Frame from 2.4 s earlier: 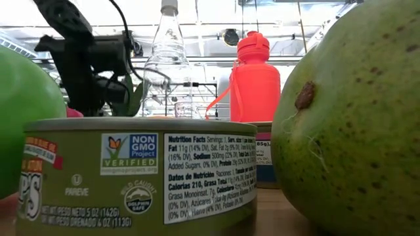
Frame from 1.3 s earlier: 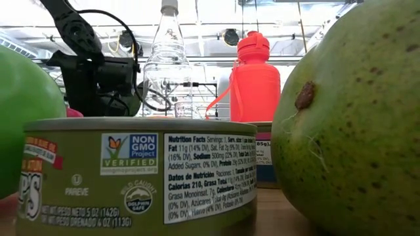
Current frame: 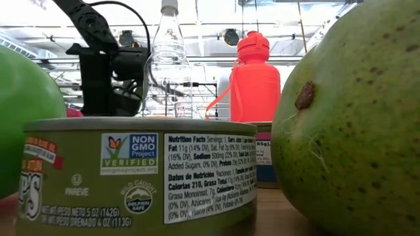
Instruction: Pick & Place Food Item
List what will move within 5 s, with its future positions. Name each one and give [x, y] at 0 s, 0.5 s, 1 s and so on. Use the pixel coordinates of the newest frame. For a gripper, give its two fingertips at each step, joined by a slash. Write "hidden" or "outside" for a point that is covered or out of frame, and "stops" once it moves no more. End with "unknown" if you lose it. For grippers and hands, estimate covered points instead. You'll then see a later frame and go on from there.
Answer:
robot's left gripper: [104, 145]/[102, 154] [93, 137]/[90, 147] [87, 141]/[81, 150] [80, 139]/[74, 147] [93, 130]/[89, 135] [87, 130]/[81, 134] [76, 98]/[75, 102] outside [117, 35]/[115, 32] [101, 48]/[98, 46] [98, 58]/[96, 57]
robot's right gripper: outside/[398, 26] outside/[398, 27] outside/[398, 28] outside/[398, 28] outside/[399, 31] outside/[399, 33] outside/[399, 37] outside/[399, 37] outside/[400, 40] outside/[400, 41] [408, 28]/[387, 34]

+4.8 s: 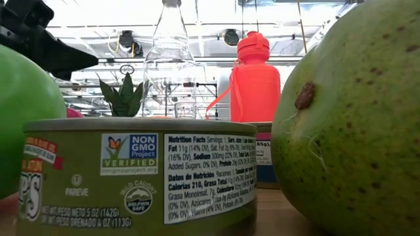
clear glass bottle: [170, 87] [170, 87] [170, 87] [170, 87] [170, 87] [171, 87] [172, 87] [173, 85] [183, 41] [219, 42] [261, 58]
robot's left gripper: [98, 58]/[96, 56] [98, 54]/[96, 52] [105, 20]/[102, 14] outside [170, 8]/outside [182, 27]/[180, 1] [187, 25]/[183, 2] [187, 11]/[185, 2] outside outside outside
robot's right gripper: outside/[400, 41] outside [370, 1]/[369, 2] [371, 5]/[371, 5] [373, 9]/[372, 9] [373, 9]/[372, 9] [373, 9]/[372, 9] [373, 9]/[372, 9] [373, 9]/[373, 9] [373, 7]/[372, 7] [390, 1]/[390, 1]

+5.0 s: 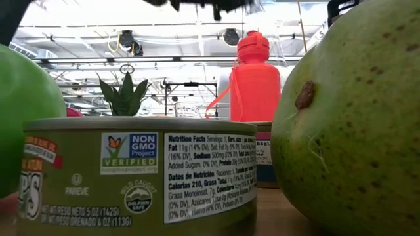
clear glass bottle: [261, 58] [261, 86] [259, 96] [259, 94] [269, 102] [266, 102] [267, 102] [270, 102] stops
robot's left gripper: outside [261, 34]/[266, 30] [263, 46]/[269, 41] [262, 39]/[267, 36] [279, 57]/[284, 55] [277, 61]/[282, 59] [276, 62]/[283, 59] [276, 67]/[284, 64] [274, 71]/[288, 67] [269, 70]/[288, 66] [257, 59]/[273, 51]
robot's right gripper: [390, 1]/[390, 1] outside outside outside outside outside stops

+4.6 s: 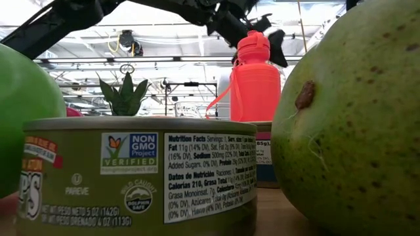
robot's left gripper: [267, 69]/[286, 64] [252, 53]/[268, 46] outside outside [120, 20]/[120, 17] [126, 25]/[126, 23] [123, 33]/[121, 30] [123, 39]/[122, 37] [121, 45]/[120, 43] stops
robot's right gripper: outside outside outside outside outside outside outside outside [190, 27]/[159, 31] [161, 96]/[136, 93] [163, 142]/[136, 135]

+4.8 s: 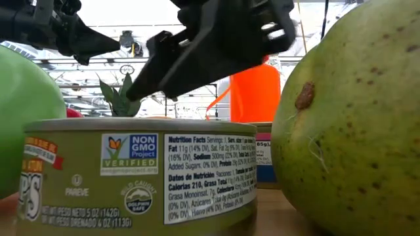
golden bread roll: [157, 138] [155, 137] [152, 136] hidden hidden hidden hidden [331, 0] hidden hidden [247, 0]
small pink and blue can: [268, 155] [282, 154] [295, 153] stops
robot's left gripper: [121, 45]/[120, 43] [121, 45]/[120, 43] [121, 44]/[121, 42] [121, 44]/[121, 42] [121, 45]/[120, 43] [121, 45]/[120, 43] [121, 45]/[120, 43] [121, 45]/[120, 43] [121, 45]/[120, 43] [121, 45]/[120, 43] [123, 35]/[122, 33]
robot's right gripper: [160, 120]/[132, 117] [170, 179]/[145, 165] [150, 165]/[135, 156] [133, 24]/[121, 36] outside outside outside outside outside outside outside

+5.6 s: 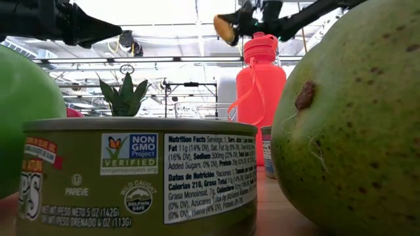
golden bread roll: [224, 29] [215, 43] [245, 28] [276, 14] [306, 0] [294, 2] [278, 7] [248, 16] [242, 2] stops
robot's left gripper: [123, 30]/[122, 28] [123, 30]/[122, 29] [123, 33]/[122, 32] [123, 31]/[122, 30] [123, 34]/[123, 33] [127, 42]/[127, 40] [149, 61]/[150, 60] [149, 56]/[150, 55] [170, 23]/[170, 18] [216, 12]/outside [238, 11]/outside
robot's right gripper: [221, 18]/[219, 25] [214, 31]/[210, 38] outside outside outside outside outside/[264, 2] [233, 17]/[234, 20] outside outside outside

